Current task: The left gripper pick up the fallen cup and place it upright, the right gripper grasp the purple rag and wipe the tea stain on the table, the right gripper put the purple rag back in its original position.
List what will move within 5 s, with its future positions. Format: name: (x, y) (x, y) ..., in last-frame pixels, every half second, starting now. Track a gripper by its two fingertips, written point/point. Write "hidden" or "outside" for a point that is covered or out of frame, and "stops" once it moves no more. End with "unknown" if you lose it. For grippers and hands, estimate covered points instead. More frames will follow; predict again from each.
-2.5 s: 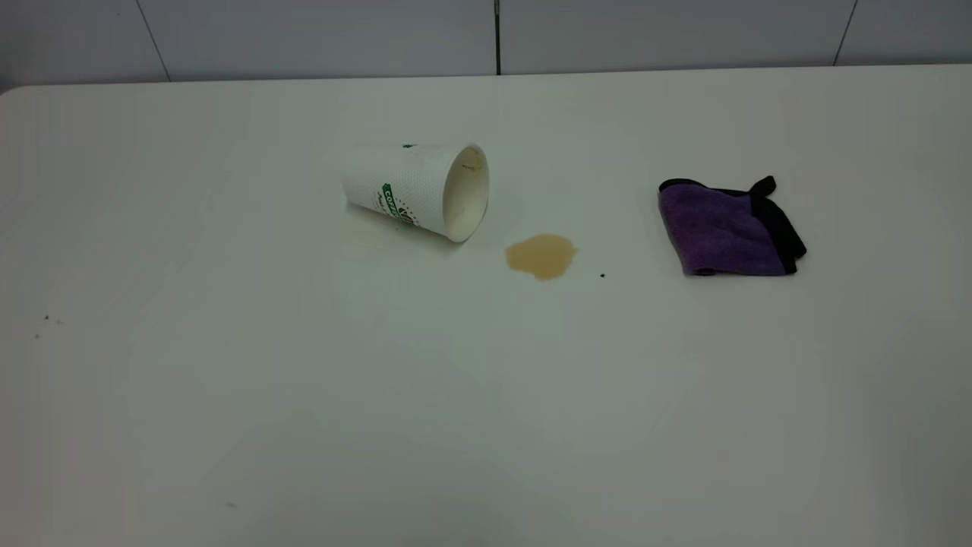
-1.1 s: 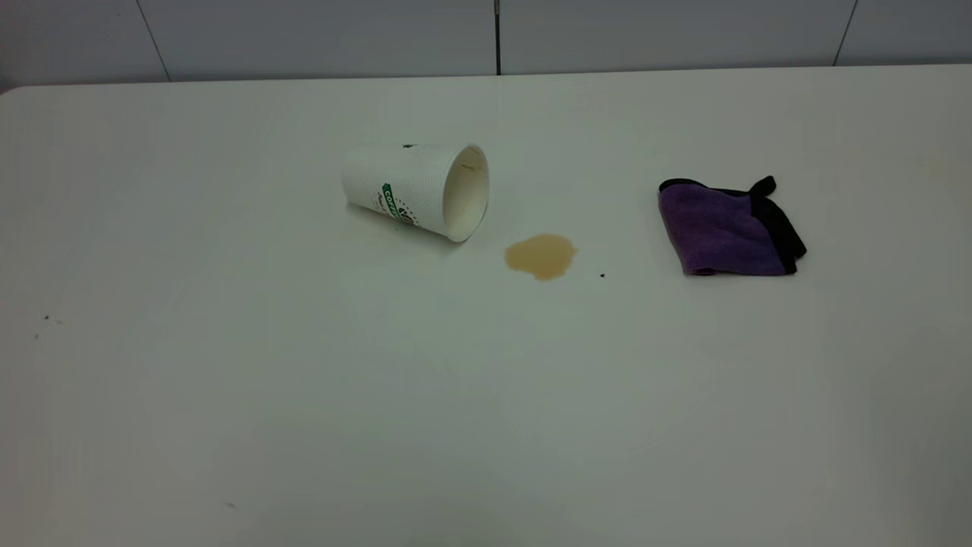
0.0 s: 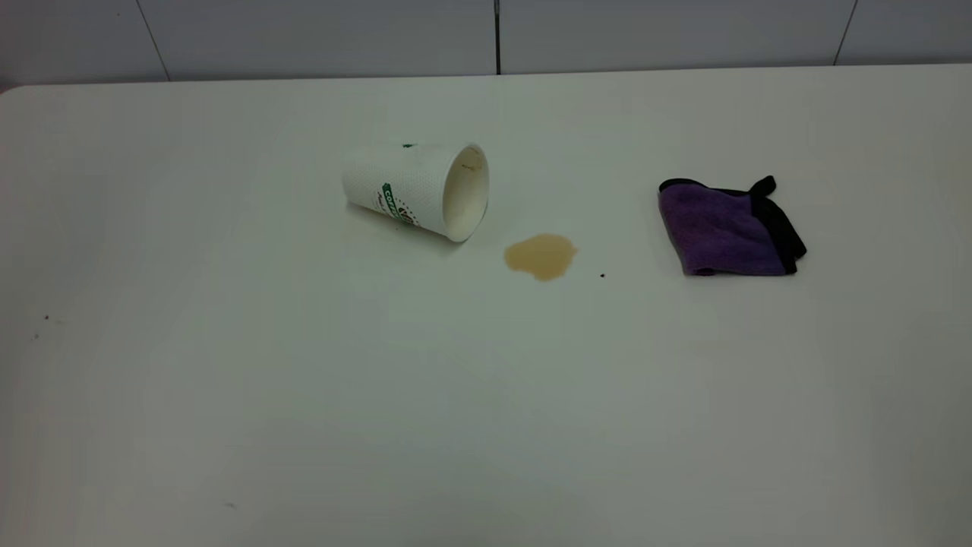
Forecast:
white paper cup: (418, 190) (418, 190) (418, 190) (418, 190) (416, 190) (396, 183) (364, 155) (318, 139) (336, 170) stops
robot's left gripper: outside (76, 99)/(136, 126) (354, 118)/(398, 159) (434, 138)/(472, 178) (424, 127)/(458, 168) (403, 140)/(417, 160) (352, 104)/(352, 104) (290, 99)/(290, 99) (314, 133)/(314, 133) (317, 141)/(318, 141) (310, 139)/(325, 145)

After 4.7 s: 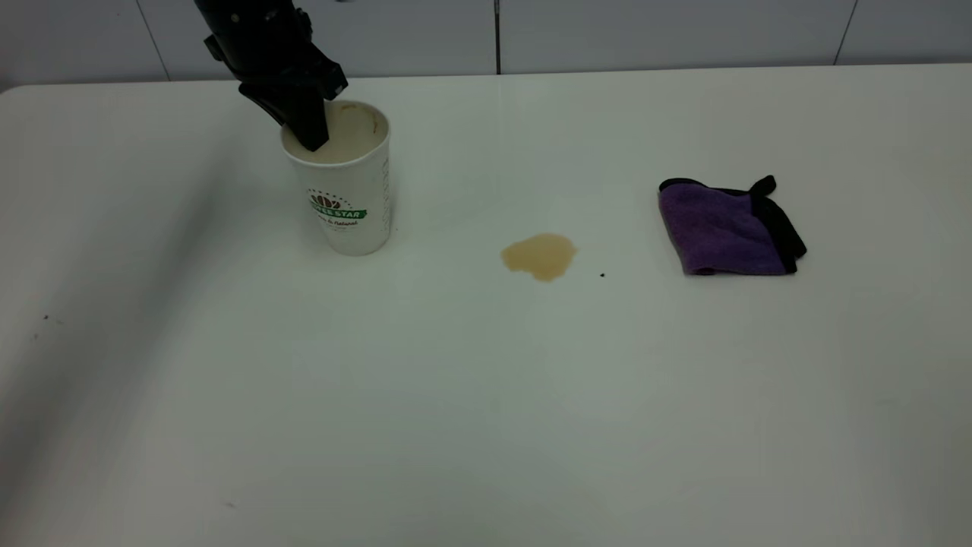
robot's left gripper: (317, 141)/(320, 142) (299, 119)/(327, 130) outside outside outside outside stops

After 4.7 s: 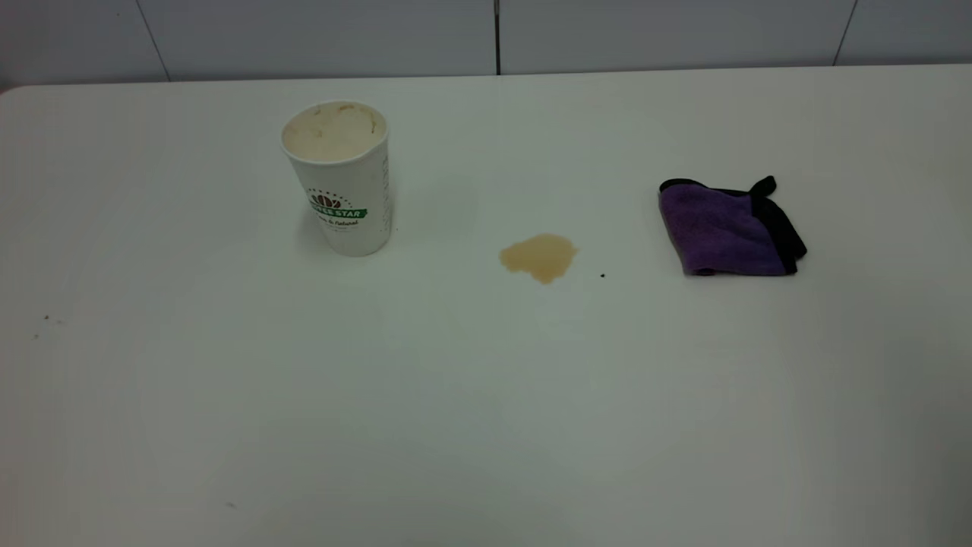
purple rag with black trim: (729, 229) (729, 229) (729, 229) (729, 230) (701, 236) (586, 258) (506, 288) (483, 297) (494, 290) (503, 284) (507, 283)
robot's right gripper: outside (874, 85)/(942, 81) (724, 156)/(777, 152) (685, 189)/(732, 179) (674, 209)/(679, 207) (527, 232)/(529, 230) (418, 296)/(420, 294) (512, 211)/(514, 210) (585, 214)/(588, 213) (461, 251)/(470, 247) (441, 189)/(483, 167)

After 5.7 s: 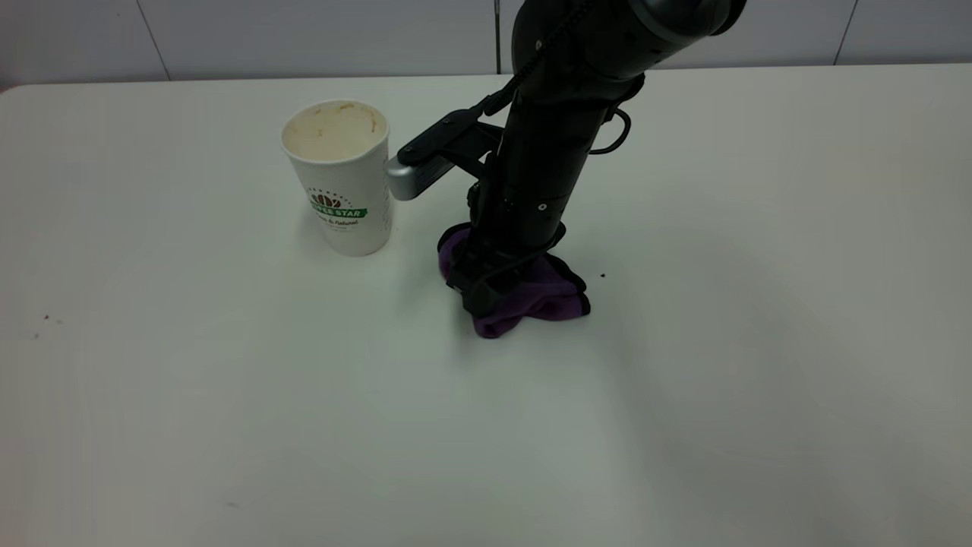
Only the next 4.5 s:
purple rag with black trim: (512, 281) (585, 249) (751, 214) (799, 237) stops
robot's right gripper: (448, 285)/(484, 253) (532, 252)/(535, 249) (749, 206)/(753, 205) (747, 223)/(761, 220) (742, 76)/(786, 75) outside outside outside stops

